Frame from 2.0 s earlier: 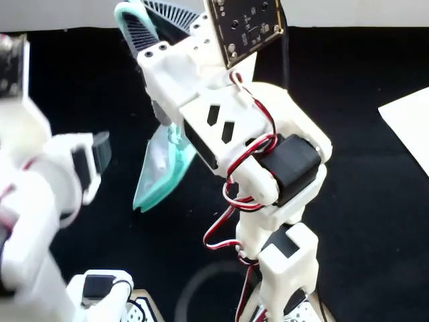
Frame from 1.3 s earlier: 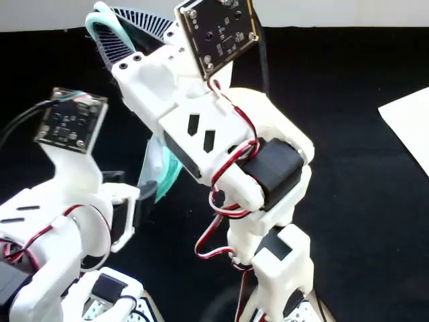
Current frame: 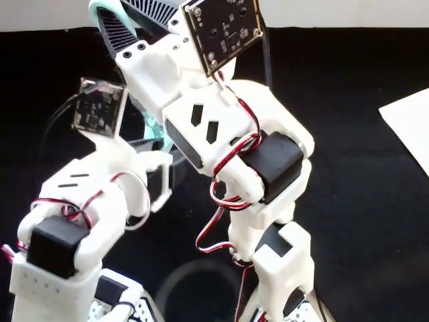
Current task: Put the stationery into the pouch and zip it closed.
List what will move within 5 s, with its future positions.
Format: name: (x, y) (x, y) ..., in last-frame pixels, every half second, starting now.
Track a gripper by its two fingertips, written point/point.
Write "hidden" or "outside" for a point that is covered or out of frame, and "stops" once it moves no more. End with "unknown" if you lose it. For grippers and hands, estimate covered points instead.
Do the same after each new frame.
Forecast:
translucent mint zipper pouch: (157, 129) (152, 126) (148, 128) (143, 131) (142, 127) (188, 112) (227, 108) (231, 119) (257, 144) (252, 148) (252, 146)
green and white glue stick: hidden hidden hidden hidden hidden hidden (243, 111) (242, 130) (253, 174) (249, 170) (249, 170)
orange pen: hidden hidden hidden hidden hidden hidden (215, 125) (233, 141) (273, 172) (267, 175) (267, 174)
left gripper: (163, 139)/(187, 153) (159, 134)/(180, 145) (154, 131)/(171, 141) (148, 131)/(155, 135) (133, 140)/(140, 144) (123, 172)/(131, 173) (117, 181)/(125, 183) (114, 174)/(123, 176) (111, 163)/(121, 165) (129, 152)/(160, 156) (161, 116)/(193, 122)
right gripper: (98, 8)/(113, 0) (92, 11)/(107, 0) (96, 9)/(111, 0) (132, 1)/(148, 0) (235, 0)/(250, 0) (316, 0)/(330, 0) (350, 0)/(365, 0) (318, 0)/(335, 0) (295, 0)/(313, 0) (279, 0)/(296, 0) (276, 0)/(294, 0)

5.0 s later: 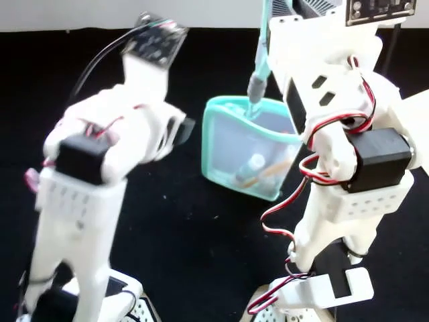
translucent mint zipper pouch: (252, 146) (254, 136) (256, 127) (254, 139) (253, 150) (253, 149) (253, 148) (255, 149) (258, 153) (261, 157) (263, 158)
green and white glue stick: (249, 170) (249, 165) (249, 160) (249, 166) (250, 171) (250, 171) (250, 170) (251, 171) (253, 174) (255, 177) (255, 180)
orange pen: (267, 174) (270, 164) (271, 153) (269, 166) (267, 177) (267, 175) (268, 174) (269, 174) (271, 176) (273, 178) (274, 180)
left gripper: (161, 116)/(193, 122) (188, 106)/(220, 115) (196, 106)/(227, 117) (197, 114)/(225, 125) (201, 113)/(225, 125) (204, 115)/(228, 129) (208, 116)/(231, 134) (211, 122)/(233, 142) (213, 134)/(233, 155) (214, 146)/(233, 169) (219, 150)/(235, 171)
right gripper: (276, 0)/(294, 0) (291, 0)/(308, 0) (299, 2)/(317, 4) (311, 3)/(330, 4) (317, 3)/(336, 3) (317, 10)/(337, 9) (318, 17)/(338, 15) (322, 20)/(342, 19) (331, 20)/(351, 19) (340, 19)/(361, 19) (342, 21)/(363, 21)

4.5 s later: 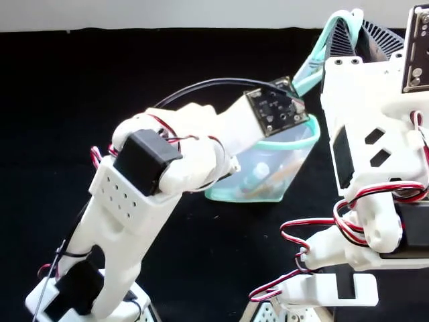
translucent mint zipper pouch: (261, 157) (263, 158) (266, 160) (268, 161) (267, 166) (264, 166) (263, 165) (263, 165) (263, 163) (230, 151) (182, 153)
green and white glue stick: (255, 177) (255, 180) (256, 182) (257, 184) (258, 187) (257, 187) (256, 186) (255, 186) (254, 183) (221, 172) hidden
orange pen: (273, 178) (274, 180) (275, 182) (276, 183) hidden (271, 186) (271, 186) (271, 186) (273, 184) (239, 172) (185, 177)
left gripper: (214, 146)/(233, 169) (219, 150)/(235, 171) (223, 154)/(238, 174) (227, 158)/(240, 176) (227, 170)/(237, 183) (222, 166)/(238, 187) (214, 151)/(235, 177) (216, 147)/(237, 172) (226, 151)/(243, 172) (209, 144)/(220, 156) (171, 144)/(179, 152)
right gripper: (340, 19)/(361, 19) (342, 21)/(363, 21) (344, 23)/(365, 24) (346, 25)/(367, 27) (357, 27)/(378, 27) (362, 31)/(382, 30) (362, 33)/(383, 32) (362, 33)/(383, 32) (362, 33)/(383, 32) (371, 41)/(391, 40) (361, 51)/(380, 50)

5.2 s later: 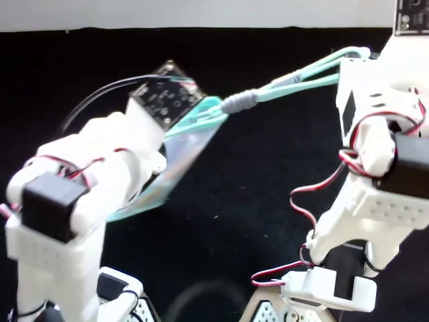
translucent mint zipper pouch: (164, 158) (157, 169) (167, 172) (202, 162) (237, 152) (238, 152) (253, 168) (231, 146) (211, 127) (214, 130) (211, 131)
green and white glue stick: hidden hidden hidden hidden (229, 161) (230, 160) (231, 170) (208, 159) (188, 148) (193, 147) (197, 146)
orange pen: (164, 186) (154, 188) (161, 186) (194, 177) (227, 168) (231, 166) (240, 178) (222, 162) (204, 148) stops
left gripper: (156, 149)/(164, 156) (150, 149)/(159, 156) (141, 148)/(149, 155) (126, 147)/(134, 153) (111, 145)/(119, 150) (139, 146)/(160, 150) (188, 189)/(200, 197) (231, 200)/(240, 209) (268, 210)/(276, 220) (245, 236)/(252, 246) (212, 243)/(220, 254)
right gripper: (350, 54)/(368, 53) (332, 95)/(349, 95) (326, 99)/(343, 99) (338, 49)/(357, 50) (350, 0)/(372, 0) (344, 0)/(365, 0) (317, 8)/(334, 1) (282, 4)/(300, 0) (241, 0)/(259, 0) (204, 0)/(221, 0) (169, 0)/(186, 0)

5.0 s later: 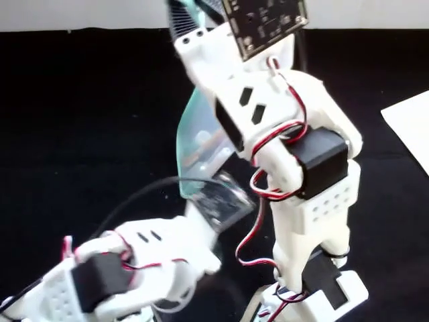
translucent mint zipper pouch: (211, 131) (172, 135) (166, 135) (160, 138) (174, 132) (183, 131) (179, 133) (173, 135) (171, 136) (172, 136) (172, 139)
green and white glue stick: (197, 146) hidden hidden hidden hidden hidden hidden (176, 156) (175, 159) (176, 161) (176, 163)
orange pen: (206, 148) hidden hidden hidden hidden hidden hidden hidden (203, 154) (202, 158) (201, 162)
left gripper: (212, 243)/(220, 254) (148, 180)/(161, 185) (123, 169)/(135, 172) (139, 165)/(149, 170) (177, 164)/(186, 171) (202, 171)/(210, 178) (210, 186)/(219, 193) (215, 203)/(225, 210) (200, 213)/(212, 219) (99, 208)/(110, 211) (97, 124)/(117, 124)
right gripper: (169, 0)/(186, 0) (139, 4)/(158, 0) (133, 5)/(153, 0) (104, 20)/(121, 5) (84, 27)/(95, 5) (82, 26)/(90, 1) (108, 28)/(118, 6) (141, 32)/(152, 14) (162, 30)/(175, 13) (188, 21)/(202, 8) (195, 24)/(208, 12)

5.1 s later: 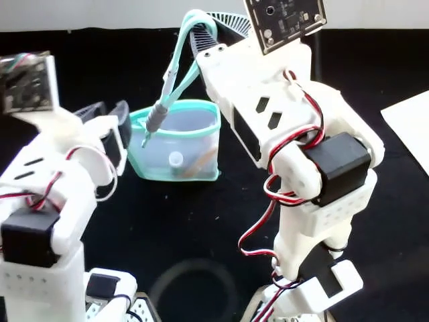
translucent mint zipper pouch: (172, 140) (171, 144) (171, 157) (173, 184) (173, 188) (175, 188) (185, 182) (200, 173) (214, 164) (200, 161) (184, 163)
green and white glue stick: (176, 163) (175, 165) (175, 170) (176, 181) (176, 182) (176, 182) hidden hidden hidden hidden (180, 194)
orange pen: (200, 163) (202, 165) (203, 171) (204, 183) (204, 185) (204, 185) (212, 180) (224, 172) (237, 164) (219, 169) (202, 174)
left gripper: (103, 104)/(125, 103) (97, 119)/(118, 122) (93, 131)/(113, 138) (91, 141)/(112, 148) (99, 176)/(113, 183) (117, 199)/(130, 210) (138, 199)/(152, 211) (159, 194)/(169, 203) (180, 188)/(187, 195) (168, 178)/(176, 185) (155, 170)/(162, 176)
right gripper: (196, 25)/(208, 13) (193, 27)/(207, 17) (188, 27)/(203, 17) (180, 23)/(194, 11) (189, 23)/(203, 11) (195, 23)/(209, 11) (193, 27)/(206, 16) (189, 34)/(203, 24) (186, 42)/(200, 32) (230, 36)/(243, 30) (268, 38)/(282, 34)

